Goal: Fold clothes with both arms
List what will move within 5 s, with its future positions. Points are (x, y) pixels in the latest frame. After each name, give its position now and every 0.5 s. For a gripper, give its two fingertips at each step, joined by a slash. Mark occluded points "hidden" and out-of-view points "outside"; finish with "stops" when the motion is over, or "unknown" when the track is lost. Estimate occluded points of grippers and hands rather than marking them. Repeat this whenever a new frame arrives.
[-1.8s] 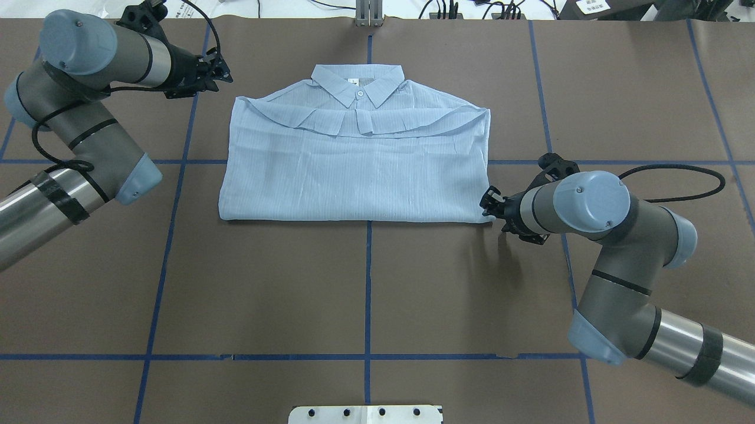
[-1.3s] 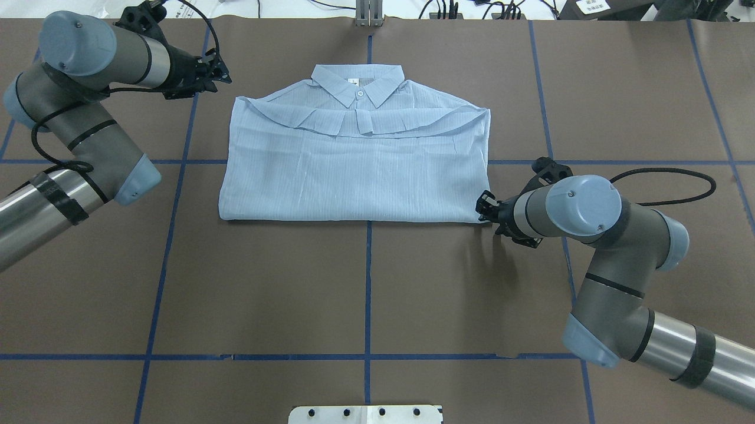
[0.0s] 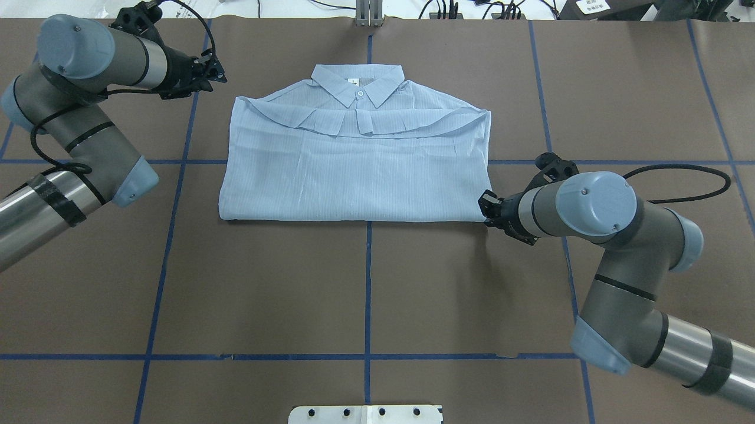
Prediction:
light blue collared shirt: (356, 154) (393, 203) (430, 280) (432, 291) (432, 291) (432, 291) (432, 291) (432, 291) (432, 291) (426, 286) (390, 263)
robot's left gripper: (211, 88)/(224, 79) (214, 87)/(227, 79) (197, 142)/(211, 133) (215, 214)/(231, 198) (252, 259)/(270, 240) (282, 263)/(300, 245) (275, 267)/(294, 248) (271, 276)/(291, 257) (274, 279)/(290, 263) (274, 254)/(274, 254) (263, 171)/(263, 171)
robot's right gripper: (489, 222)/(489, 222) (503, 314)/(503, 314) outside outside (482, 292)/(525, 328) (472, 238)/(514, 267) (476, 231)/(518, 259) stops

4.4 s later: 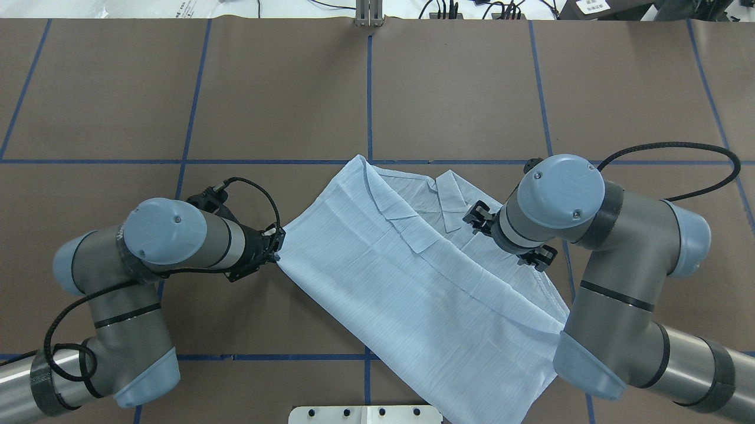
light blue collared shirt: (429, 289) (393, 265) (355, 224) stops
robot's left gripper: (277, 259)/(277, 259) (262, 181)/(262, 181) (278, 104)/(279, 104) (259, 103)/(277, 93) (222, 120)/(241, 112) (199, 124)/(219, 119) (197, 125)/(218, 119) (198, 124)/(218, 118) stops
robot's right gripper: (478, 232)/(519, 259) (476, 231)/(517, 259) (469, 229)/(510, 257) (425, 224)/(464, 250) (382, 279)/(427, 287) (379, 317)/(425, 304) (384, 320)/(426, 301) (397, 303)/(438, 285) (437, 285)/(477, 267) (452, 284)/(496, 270) (411, 292)/(457, 300)

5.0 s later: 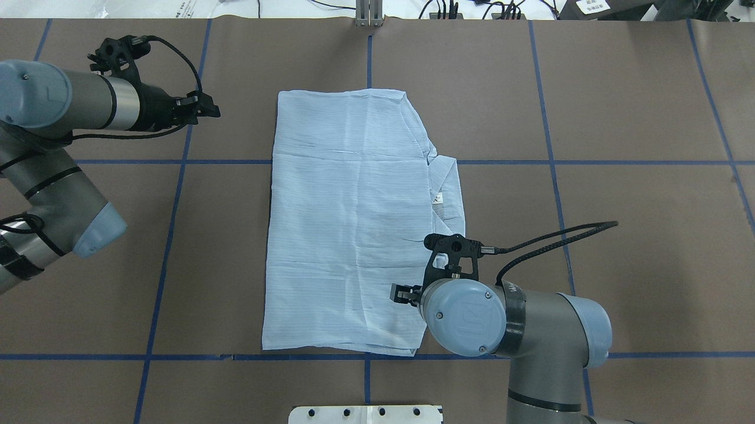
robot's left gripper: (197, 119)/(218, 113) (195, 122)/(215, 115) (193, 123)/(214, 116) (193, 123)/(214, 116) (193, 123)/(214, 116) (193, 123)/(214, 116) (193, 123)/(214, 116) (197, 125)/(218, 116) (208, 171)/(226, 156) (232, 254)/(249, 237) (255, 313)/(272, 295)
robot's right gripper: (410, 292)/(457, 300) (393, 304)/(429, 335) (398, 308)/(427, 346) (401, 315)/(429, 352) (401, 320)/(427, 354) (403, 325)/(423, 351) (410, 338)/(411, 339) (412, 344)/(412, 344) (421, 348)/(421, 348) stops

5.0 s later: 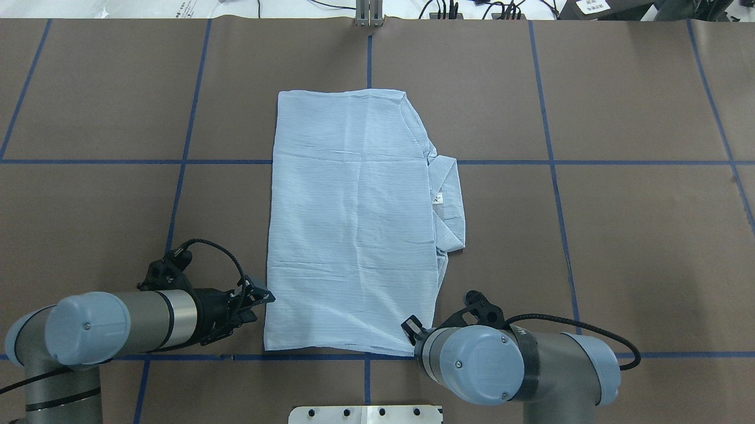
light blue collared shirt: (353, 221) (353, 221) (353, 221) (353, 221) (354, 221) (355, 219) (358, 200) (358, 179) (356, 167) (356, 160) (356, 155)
robot's left gripper: (255, 313)/(272, 295) (258, 333)/(276, 316) (262, 349)/(278, 332) (266, 349)/(276, 338) (275, 346)/(275, 346) (274, 329)/(274, 329) (267, 259)/(267, 258) (263, 176)/(263, 176) (264, 129)/(264, 129) (272, 110)/(272, 110) (278, 100)/(278, 100)
robot's right gripper: (421, 349)/(421, 349) (420, 349)/(420, 349) (420, 349)/(420, 349) (419, 348)/(419, 349) (418, 347)/(419, 347) (417, 321)/(417, 321) (432, 255)/(432, 255) (430, 179)/(430, 179) (415, 122)/(415, 123) (410, 101)/(410, 101) (409, 101)/(409, 101)

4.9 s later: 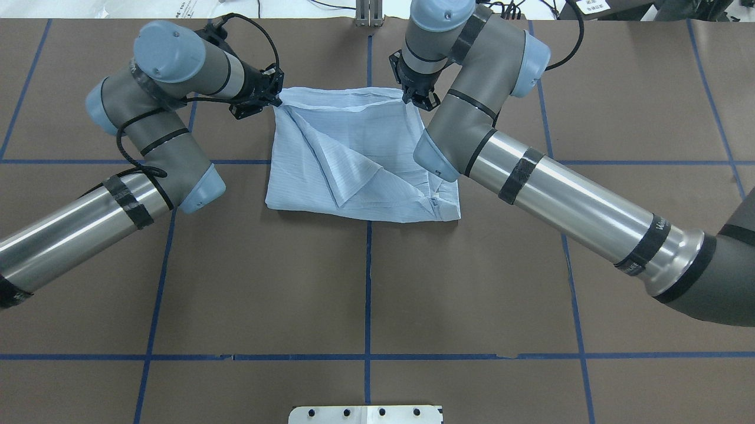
robot's left gripper: (277, 103)/(277, 103) (276, 97)/(277, 96) (267, 96)/(282, 84) (236, 86)/(252, 74) (189, 83)/(206, 73) (182, 85)/(199, 75) stops
robot's right gripper: (408, 100)/(408, 100) (411, 103)/(411, 103) (398, 84)/(414, 102) (382, 81)/(404, 106) (345, 148)/(374, 174) (327, 188)/(356, 211) (329, 192)/(353, 209) (331, 192)/(355, 208) (328, 192)/(352, 207) (325, 192)/(348, 206) (331, 196)/(339, 201)

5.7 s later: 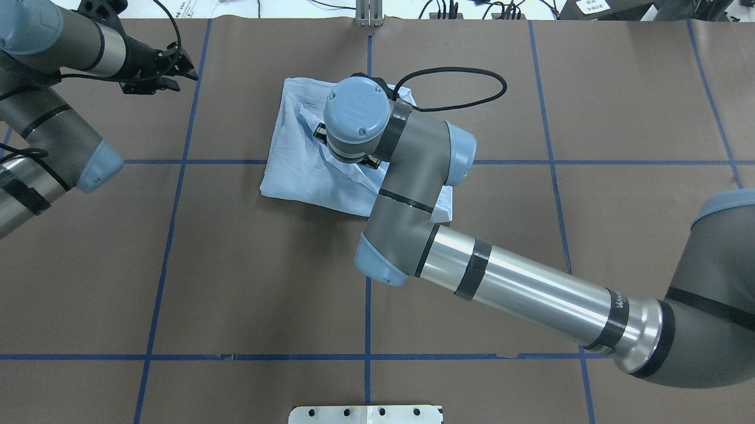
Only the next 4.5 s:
robot's left gripper: (179, 87)/(196, 77) (177, 90)/(194, 80) (178, 89)/(195, 78) (178, 89)/(195, 79) (177, 90)/(194, 79) (155, 98)/(174, 92) (53, 100)/(75, 104) outside outside outside
robot's right gripper: (347, 156)/(347, 156) (379, 125)/(379, 125) (398, 102)/(398, 102) (410, 104)/(410, 104) (407, 99)/(422, 103) (434, 83)/(472, 95) (527, 86)/(567, 98) (627, 124)/(672, 126) (740, 149)/outside outside

